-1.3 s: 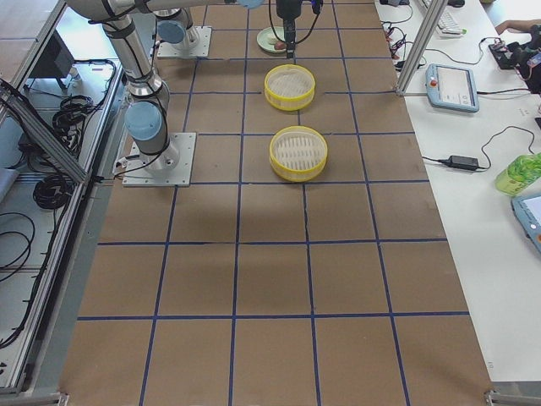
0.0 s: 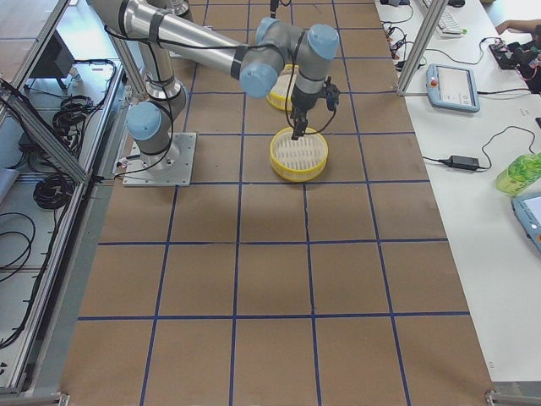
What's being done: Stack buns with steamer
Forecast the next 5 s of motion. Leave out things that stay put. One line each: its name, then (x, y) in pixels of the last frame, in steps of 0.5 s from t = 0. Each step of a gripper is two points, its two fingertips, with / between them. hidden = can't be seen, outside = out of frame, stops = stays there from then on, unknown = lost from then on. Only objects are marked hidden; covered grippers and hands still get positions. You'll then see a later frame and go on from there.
yellow steamer basket: (298, 154) (298, 154) (298, 154) (299, 149) (299, 142) (299, 134) (296, 115) (292, 94) (289, 78) stops
white bun: hidden (273, 38) (273, 38) (278, 43) (286, 52) (295, 61) hidden hidden hidden hidden hidden
right gripper (near arm): (295, 140)/(297, 134) (298, 167)/(300, 162) (299, 177)/(300, 173) (300, 172)/(301, 169) (302, 163)/(303, 161) (304, 155)/(305, 152) (300, 133)/(300, 131) (295, 110)/(295, 107) (291, 92)/(291, 89) stops
left gripper (far arm): (273, 19)/(273, 15) (274, 34)/(274, 30) (274, 38)/(275, 35) (279, 43)/(279, 40) (287, 53)/(287, 49) (295, 62)/(295, 58) (291, 56)/(291, 53) (285, 49)/(285, 45) (280, 43)/(280, 39) (282, 40)/(282, 36) (283, 38)/(283, 34)

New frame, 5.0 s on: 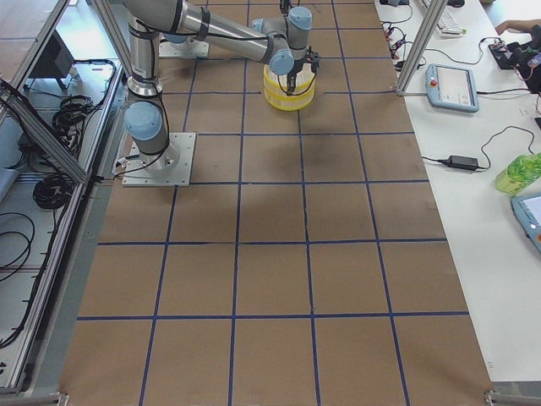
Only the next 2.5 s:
right gripper (near arm): (290, 95)/(291, 90) (292, 85)/(293, 81) (287, 74)/(288, 70) (281, 63)/(282, 58) stops
left gripper (far arm): (283, 36)/(283, 33) (286, 60)/(286, 57) outside outside outside outside

